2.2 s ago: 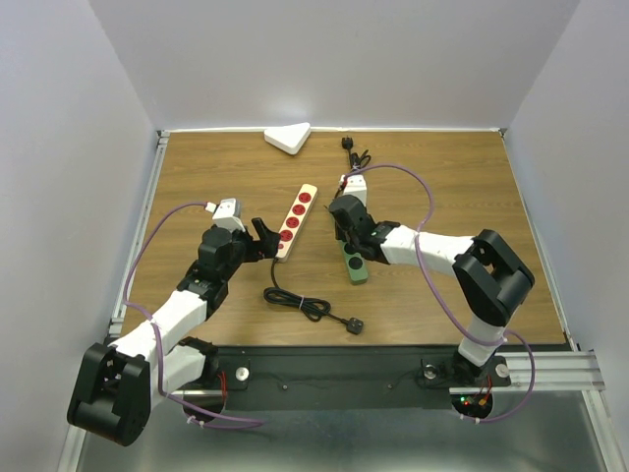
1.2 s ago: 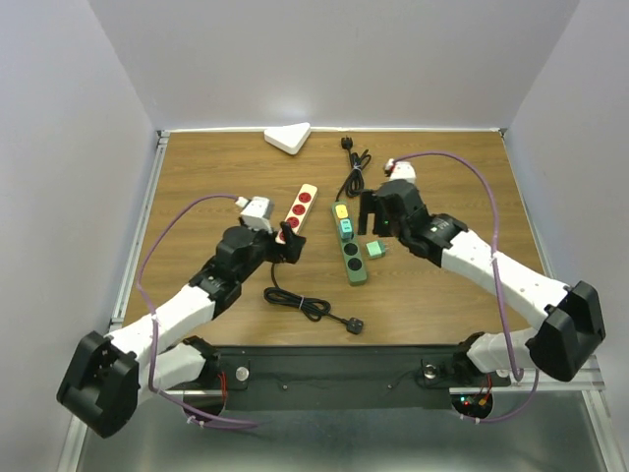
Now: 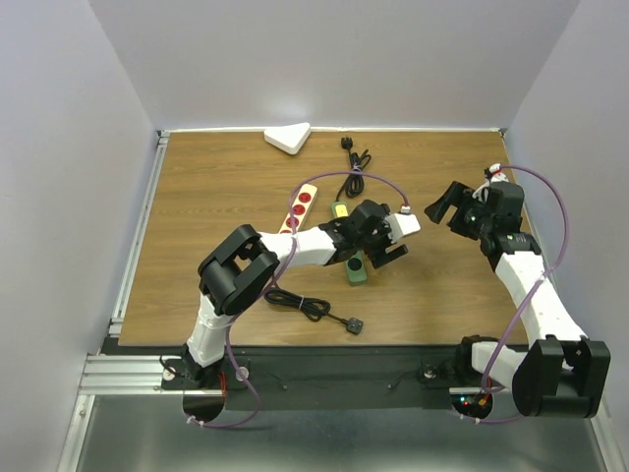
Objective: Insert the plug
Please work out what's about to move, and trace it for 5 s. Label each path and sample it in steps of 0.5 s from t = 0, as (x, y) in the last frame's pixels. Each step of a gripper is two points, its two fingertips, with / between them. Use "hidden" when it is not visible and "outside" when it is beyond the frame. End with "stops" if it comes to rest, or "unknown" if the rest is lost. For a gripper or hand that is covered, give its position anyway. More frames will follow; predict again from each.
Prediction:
robot's left gripper: (382, 230)/(393, 256) (376, 242)/(382, 255) (385, 225)/(395, 234) (388, 192)/(397, 188) (382, 190)/(387, 180) (379, 199)/(383, 187) (379, 201)/(382, 189) (377, 214)/(381, 197) (318, 210)/(325, 197) (294, 213)/(315, 215) (280, 215)/(303, 221)
robot's right gripper: (425, 209)/(449, 219) (426, 208)/(450, 219) (433, 203)/(458, 209) (395, 204)/(418, 202) (372, 204)/(397, 200) (365, 203)/(392, 197) (370, 198)/(387, 195) (378, 201)/(388, 198) (375, 215)/(385, 211) (343, 251)/(350, 247) (341, 251)/(348, 248)

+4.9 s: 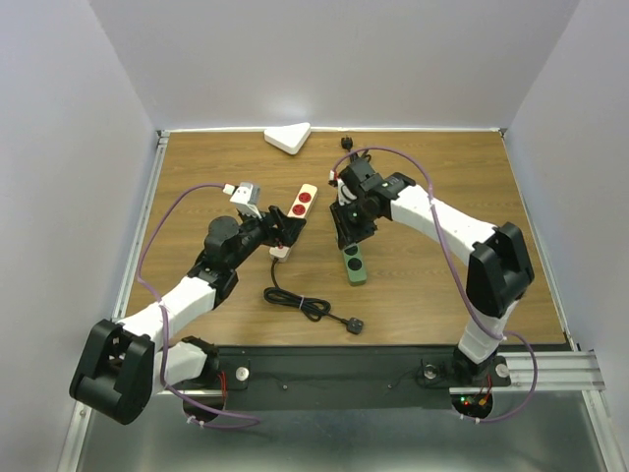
robot's right gripper: (340, 247)/(348, 245) (350, 254)/(359, 251) (349, 249)/(358, 246) (349, 250)/(357, 247) (350, 251)/(359, 249) (348, 248)/(356, 245) (349, 250)/(357, 247) (349, 251)/(357, 249) (351, 250)/(359, 248) (358, 247)/(368, 245) (352, 242)/(362, 240)

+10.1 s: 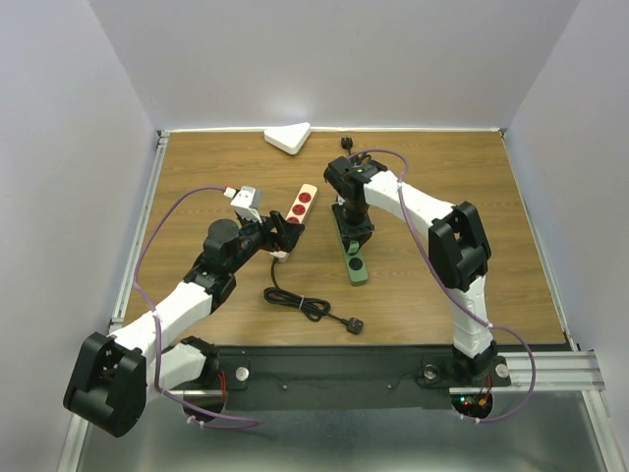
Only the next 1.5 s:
robot's right gripper: (350, 251)/(359, 249) (348, 252)/(357, 250) (345, 246)/(359, 243) (343, 234)/(369, 228)

